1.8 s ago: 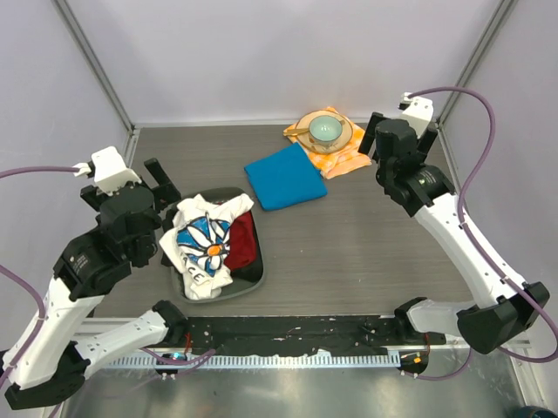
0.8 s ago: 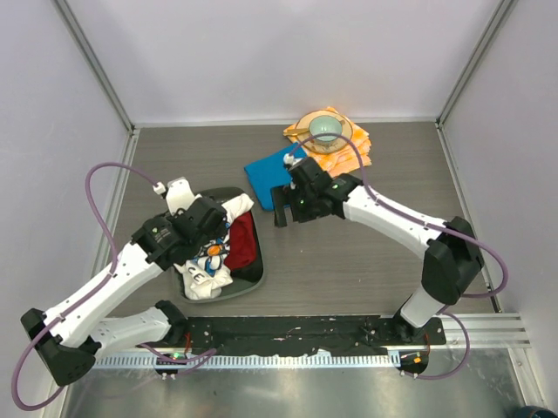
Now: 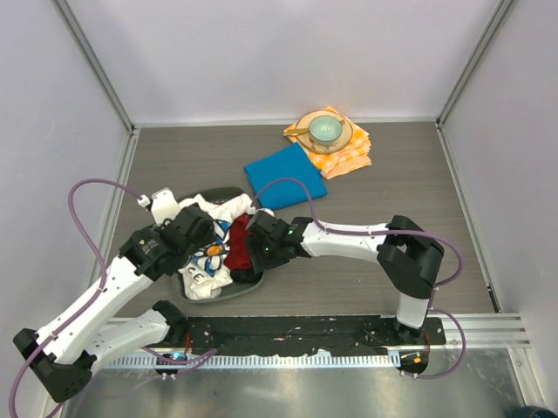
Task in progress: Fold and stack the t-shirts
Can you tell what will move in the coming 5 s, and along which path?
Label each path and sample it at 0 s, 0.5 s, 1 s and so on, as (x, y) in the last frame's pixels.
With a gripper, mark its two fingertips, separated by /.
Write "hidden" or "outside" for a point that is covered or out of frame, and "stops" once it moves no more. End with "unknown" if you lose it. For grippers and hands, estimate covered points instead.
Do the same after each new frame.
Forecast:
grey plastic bin: (214, 245) (193, 251) (186, 216) (180, 181) (177, 165) (178, 165) (178, 165) (176, 164) (165, 164) (154, 163) (153, 162)
white t-shirt with daisy print: (203, 244) (184, 252) (177, 215) (170, 177) (167, 161) (167, 161) (167, 161) (166, 161) (154, 158) (142, 154) (142, 154)
red t-shirt: (225, 241) (206, 246) (198, 212) (189, 178) (186, 162) (187, 162) (187, 162) (185, 162) (173, 161) (161, 159) (159, 159)
robot's left gripper: (173, 247)/(204, 231) (169, 248)/(200, 232) (163, 248)/(196, 232) (163, 248)/(195, 232) (165, 247)/(197, 231) (179, 236)/(211, 223) (224, 189)/(252, 178) (223, 184)/(247, 172) (201, 176)/(223, 162) (205, 164)/(227, 150) (195, 159)/(218, 142)
robot's right gripper: (254, 271)/(269, 266) (242, 265)/(245, 264) (217, 228)/(220, 228) (211, 193)/(216, 194) (200, 188)/(221, 191) (216, 149)/(246, 149) (310, 145)/(344, 149) (314, 165)/(347, 168) (314, 174)/(347, 176) (335, 171)/(365, 177) (341, 156)/(367, 165)

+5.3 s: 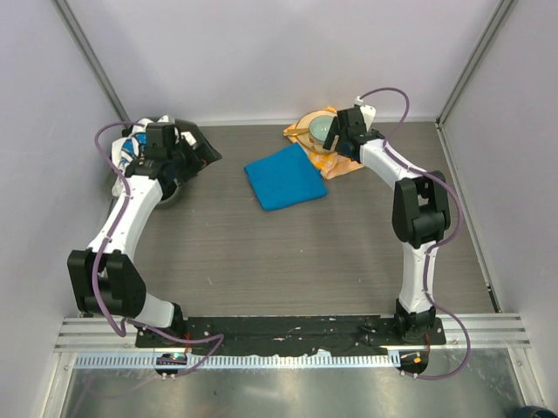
orange checked cloth: (330, 144) (330, 144) (332, 143) (339, 141) (362, 139) (379, 145) (380, 145) (380, 145) (380, 145) (381, 145) (393, 140)
beige plate: (324, 132) (324, 132) (326, 132) (333, 132) (354, 134) (371, 140) (371, 140) (371, 140) (371, 140) (371, 140) (383, 137)
pale green bowl: (325, 130) (325, 130) (328, 129) (337, 127) (361, 130) (378, 136) hidden (380, 136) (380, 136) (381, 136) (393, 131)
gold cutlery: (307, 132) (307, 132) (310, 132) (318, 134) (344, 141) (361, 147) (361, 147) hidden hidden hidden hidden
robot's left gripper: (197, 172)/(220, 155) (197, 174)/(220, 157) (197, 174)/(220, 157) (197, 182)/(220, 165) (199, 187)/(222, 170) stops
robot's right gripper: (332, 146)/(358, 155) (324, 159)/(349, 167) (323, 159)/(347, 165) (342, 159)/(366, 167) (381, 156)/(402, 170) (400, 158)/(423, 172) (337, 141)/(364, 151) (309, 160)/(333, 168) (306, 154)/(330, 162) (318, 149)/(341, 159) (333, 145)/(355, 156)

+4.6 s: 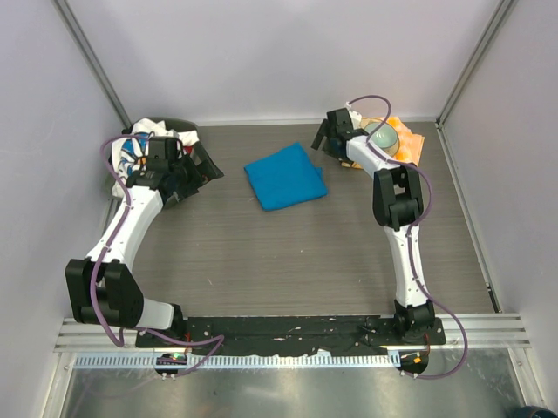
folded blue t-shirt: (285, 178) (285, 178) (285, 178) (285, 178) (285, 178) (285, 178) (297, 186) (347, 213) (398, 234) stops
orange checked cloth: (381, 145) (396, 139) (405, 135) stops
beige plate: (371, 140) (386, 136) (396, 132) stops
pale green bowl: (381, 136) (396, 130) (407, 127) stops
robot's left gripper: (198, 189)/(222, 174) (198, 190)/(222, 174) (197, 190)/(221, 174) (190, 191)/(215, 175) (179, 192)/(206, 175) (179, 195)/(206, 179) (179, 197)/(206, 181) (179, 204)/(206, 187) (186, 206)/(211, 190) stops
robot's right gripper: (319, 149)/(342, 158) (338, 144)/(360, 156) (356, 143)/(378, 156) (357, 145)/(379, 158) (283, 151)/(310, 154) (266, 166)/(292, 167) (270, 180)/(295, 179) (332, 213)/(360, 214) (387, 228)/(414, 241) (376, 215)/(404, 229) (343, 202)/(369, 215)

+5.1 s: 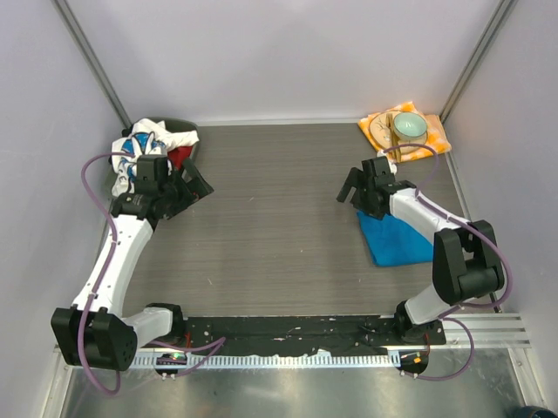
folded blue t-shirt: (399, 234) (399, 234) (409, 238) (409, 238) (409, 239) (417, 243) (432, 248) (440, 250) stops
robot's left gripper: (186, 205)/(211, 189) (187, 206)/(212, 190) (187, 207)/(212, 191) (186, 207)/(212, 191) (186, 207)/(212, 191) (186, 207)/(211, 191) (186, 208)/(212, 193) (183, 208)/(209, 192) (151, 165)/(177, 146) (126, 176)/(145, 153) (131, 179)/(139, 168)
robot's right gripper: (340, 200)/(365, 212) (345, 213)/(371, 223) (364, 230)/(392, 241) (372, 224)/(400, 238) (341, 196)/(368, 206) (345, 209)/(372, 219) (372, 232)/(399, 245) (363, 221)/(390, 234) (303, 164)/(331, 173) (293, 203)/(319, 208) (294, 208)/(321, 211)

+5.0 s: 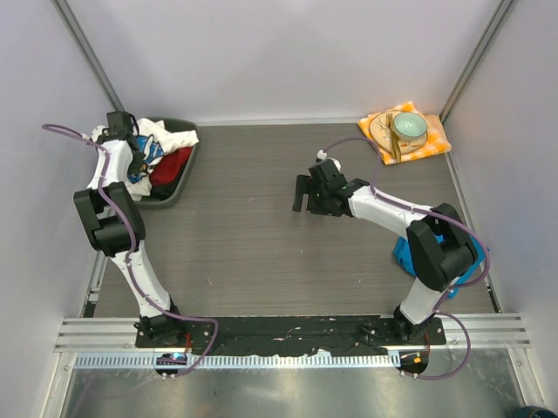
white t-shirt with daisy print: (145, 154) (153, 152) (229, 180) (265, 212) (268, 219) (265, 218) (264, 218) (262, 218) (259, 214) (257, 210) (256, 210)
robot's left gripper: (133, 174)/(135, 171) (149, 164)/(149, 164) (227, 128)/(228, 128) (257, 228)/(284, 220) (246, 206)/(274, 197) (231, 247)/(259, 237) (242, 256)/(270, 247) (240, 256)/(267, 249) (261, 244)/(263, 244) (260, 245)/(262, 244) (251, 250)/(253, 249)
robot's right gripper: (294, 208)/(321, 211) (294, 214)/(321, 216) (318, 199)/(348, 203) (332, 203)/(364, 208) (314, 216)/(344, 219) (294, 243)/(321, 242) (291, 239)/(318, 237) (294, 232)/(321, 230) (303, 230)/(324, 228) (303, 219)/(312, 218) (303, 213)/(306, 213)

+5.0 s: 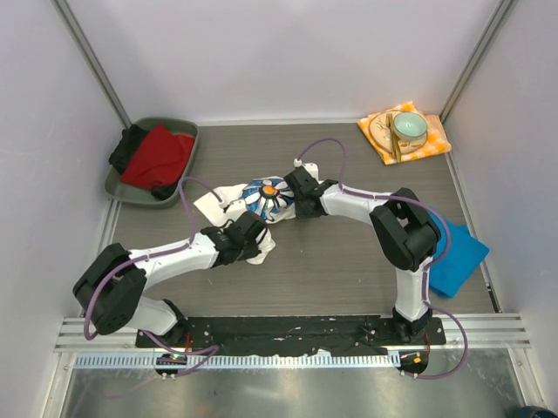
white t-shirt with daisy print: (255, 210) (255, 210) (256, 209) (256, 210) (261, 215) (263, 193) (272, 184) (280, 189) (287, 221) (287, 231) (286, 230)
robot's left gripper: (251, 250)/(253, 249) (251, 249)/(253, 249) (251, 249)/(253, 249) (250, 252)/(252, 251) (244, 249)/(247, 248) (205, 201)/(208, 200) (201, 186)/(204, 186) (207, 184)/(209, 183) (210, 187)/(239, 177) (198, 193)/(220, 176) (204, 233)/(226, 215)
robot's right gripper: (303, 214)/(307, 213) (304, 214)/(315, 213) (298, 202)/(312, 201) (299, 205)/(312, 204) (316, 213)/(317, 213) (340, 165)/(341, 165) (342, 160)/(342, 160) (366, 164)/(367, 164) (332, 166)/(356, 168) (338, 171)/(372, 176) (331, 234)/(361, 235)

